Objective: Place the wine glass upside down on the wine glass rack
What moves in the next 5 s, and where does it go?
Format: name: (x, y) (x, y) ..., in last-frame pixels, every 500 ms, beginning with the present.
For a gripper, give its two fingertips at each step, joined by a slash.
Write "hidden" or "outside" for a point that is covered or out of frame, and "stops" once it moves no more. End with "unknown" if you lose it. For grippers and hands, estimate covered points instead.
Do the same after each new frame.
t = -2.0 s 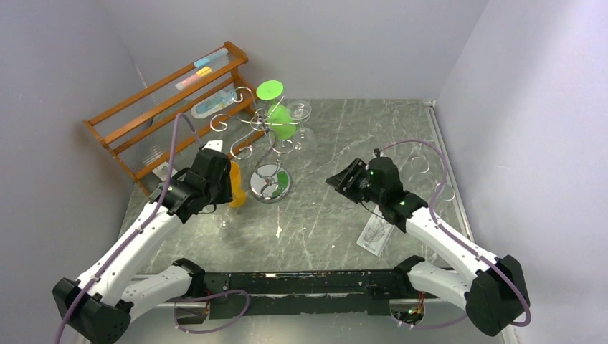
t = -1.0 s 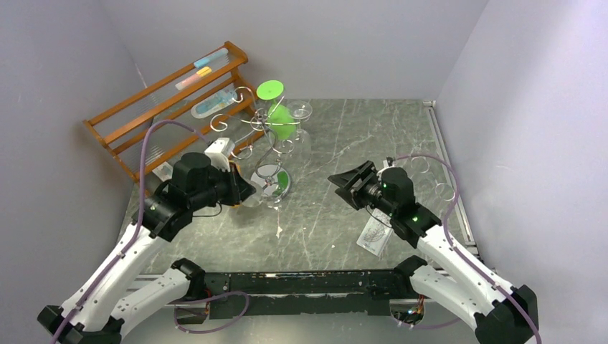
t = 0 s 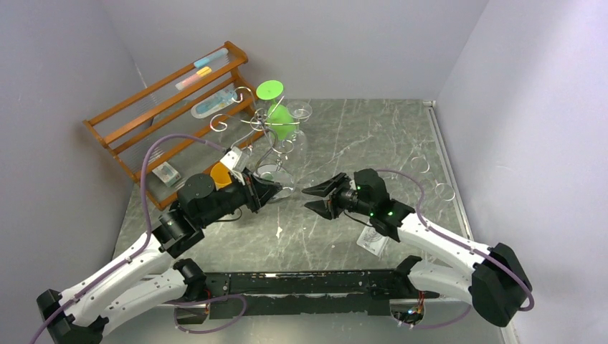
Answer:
clear wine glass: (285, 185) (286, 183) (285, 182) (283, 182) (286, 181) (296, 183) (331, 192) (341, 176) (319, 172) (309, 176) (304, 179)
robot's left gripper: (280, 184)/(280, 185) (280, 184)/(281, 184) (279, 184)/(280, 184) (276, 187)/(276, 187) (273, 188)/(273, 189) (259, 186)/(276, 197) (245, 174)/(264, 183) (278, 157)/(291, 160) (292, 153)/(305, 152) (304, 160)/(308, 160) (304, 165)/(304, 165)
robot's right gripper: (303, 191)/(305, 203) (297, 175)/(298, 185) (290, 176)/(290, 186) (282, 176)/(283, 187) (283, 177)/(283, 178) (304, 180)/(304, 181) (337, 180)/(337, 180) (338, 166)/(338, 166) (312, 169)/(313, 169) (305, 176)/(305, 176) (300, 185)/(304, 175)

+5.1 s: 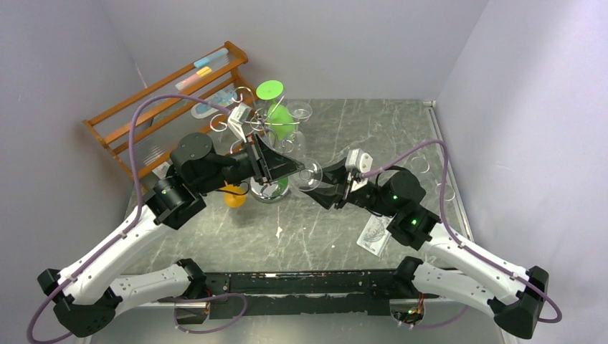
clear wine glass: (303, 180) (269, 180) (235, 178) (215, 164) (226, 144) (230, 136) (228, 131) (220, 128) (217, 133) (223, 138) (224, 139)
robot's left gripper: (302, 164)/(302, 164) (276, 163)/(276, 163) (234, 157)/(235, 157) (208, 145)/(208, 145) (221, 126)/(221, 126) (228, 121)/(229, 120) (218, 105)/(218, 104) (211, 107)/(212, 106) (206, 113)/(207, 113) (216, 121)/(216, 120) (215, 126)/(217, 123)
robot's right gripper: (300, 187)/(304, 174) (308, 193)/(313, 177) (312, 189)/(318, 174) stops

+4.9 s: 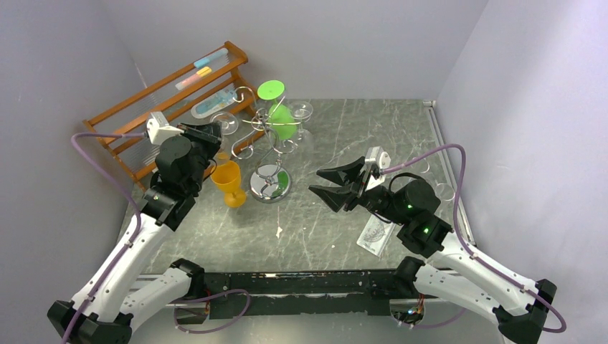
robot's left gripper: (216, 124)/(217, 122) (206, 132)/(217, 118) (195, 147)/(213, 131) (177, 160)/(196, 143) (196, 193)/(216, 176) (209, 186)/(225, 171) (204, 181)/(217, 169) (213, 176)/(213, 175) (213, 177)/(214, 177) (215, 179)/(215, 179) (219, 183)/(219, 182)

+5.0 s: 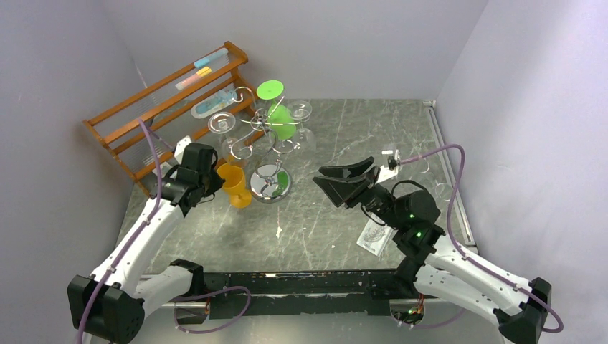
orange wine glass: (235, 184) (237, 191) (245, 199) (252, 203) (260, 190) (269, 176) (274, 177) (276, 180) (279, 184) (283, 189) (297, 199)
robot's left gripper: (219, 183)/(219, 183) (221, 189)/(221, 189) (225, 195)/(225, 195) (230, 209)/(231, 209) (235, 189)/(235, 189) (245, 173)/(245, 173) (249, 175)/(249, 175) (250, 177)/(251, 177) (250, 181)/(250, 181) (232, 184)/(249, 188) (222, 174)/(241, 178)
robot's right gripper: (315, 176)/(320, 168) (317, 176)/(322, 168) (327, 183)/(331, 174) (322, 177)/(328, 172) (319, 185)/(325, 189) (306, 181)/(308, 188) (297, 175)/(299, 183) (294, 172)/(296, 184) (290, 172)/(290, 172) (299, 174)/(299, 174) (308, 179)/(308, 179)

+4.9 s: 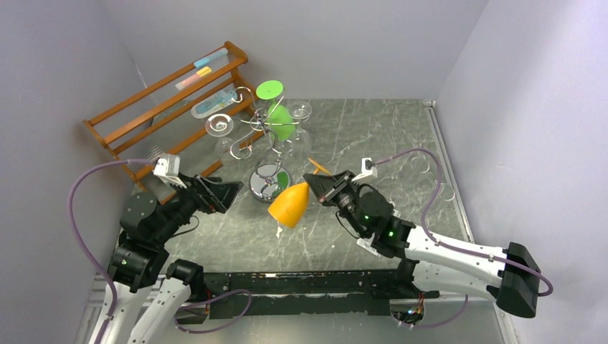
orange wine glass: (296, 197) (299, 203) (287, 206) (277, 210) (267, 208) (254, 196) (241, 185) (217, 167) (191, 134) (204, 103) (212, 94)
robot's left gripper: (220, 179)/(240, 181) (244, 174)/(256, 177) (250, 180)/(260, 178) (257, 190)/(261, 187) (261, 198)/(262, 197) (259, 196)/(259, 196) (246, 178)/(246, 178) (210, 160)/(210, 160) (194, 122)/(194, 122) (207, 85)/(207, 85) (222, 75)/(222, 75)
robot's right gripper: (307, 175)/(307, 175) (298, 187)/(298, 187) (279, 197)/(280, 196) (267, 206)/(267, 205) (262, 207)/(262, 207) (261, 217)/(264, 195) (283, 217)/(288, 192) (295, 212)/(303, 187) (297, 214)/(304, 189) (298, 217)/(304, 192) (293, 218)/(299, 193)

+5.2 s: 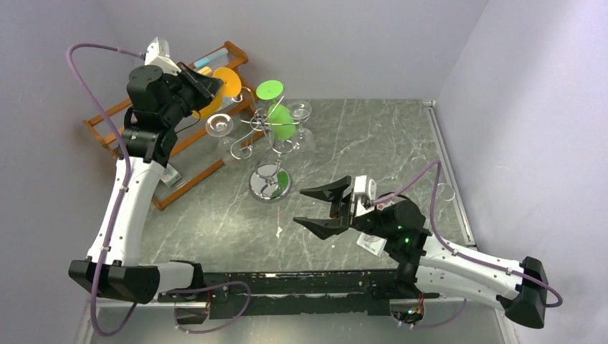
orange wine glass: (215, 94) (225, 102) (238, 108) (241, 110) (237, 108) (232, 107) (232, 108) (236, 111) (240, 114) stops
robot's left gripper: (220, 82)/(220, 82) (228, 96)/(228, 96) (238, 94)/(238, 94) (241, 88)/(241, 88) (237, 83)/(237, 83) (226, 85)/(226, 85) (227, 93)/(227, 92) (226, 102)/(227, 100) (209, 107)/(220, 97) (171, 115)/(198, 107) (212, 143)/(238, 161)
robot's right gripper: (295, 217)/(300, 192) (295, 217)/(300, 192) (296, 216)/(301, 192) (295, 216)/(301, 191) (294, 216)/(299, 192) (292, 215)/(298, 191) (291, 214)/(297, 191) (291, 212)/(298, 189) (292, 196)/(304, 178) (304, 169)/(323, 160) (340, 130)/(362, 134)

